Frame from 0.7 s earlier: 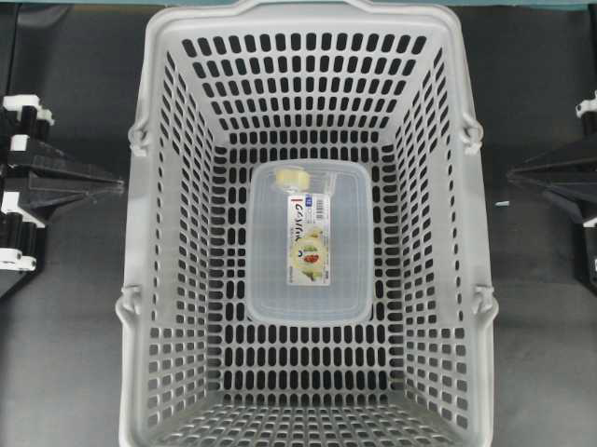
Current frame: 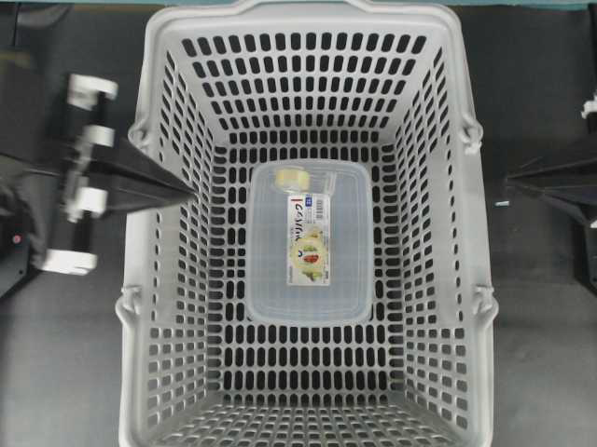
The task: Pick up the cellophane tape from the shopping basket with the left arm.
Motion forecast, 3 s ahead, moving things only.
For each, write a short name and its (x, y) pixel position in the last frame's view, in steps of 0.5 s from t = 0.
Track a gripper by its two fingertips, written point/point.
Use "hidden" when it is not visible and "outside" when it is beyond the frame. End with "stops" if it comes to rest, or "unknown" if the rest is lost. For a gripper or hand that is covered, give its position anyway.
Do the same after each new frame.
robot's left gripper: (198, 192)/(197, 199) (255, 211)/(254, 218) (293, 186)/(287, 260) (316, 213)/(310, 282) (314, 224)/(307, 289) (314, 229)/(307, 291) (310, 235)/(304, 274)
robot's right gripper: (529, 192)/(528, 177) (535, 217)/(529, 149) (552, 220)/(545, 135) stops

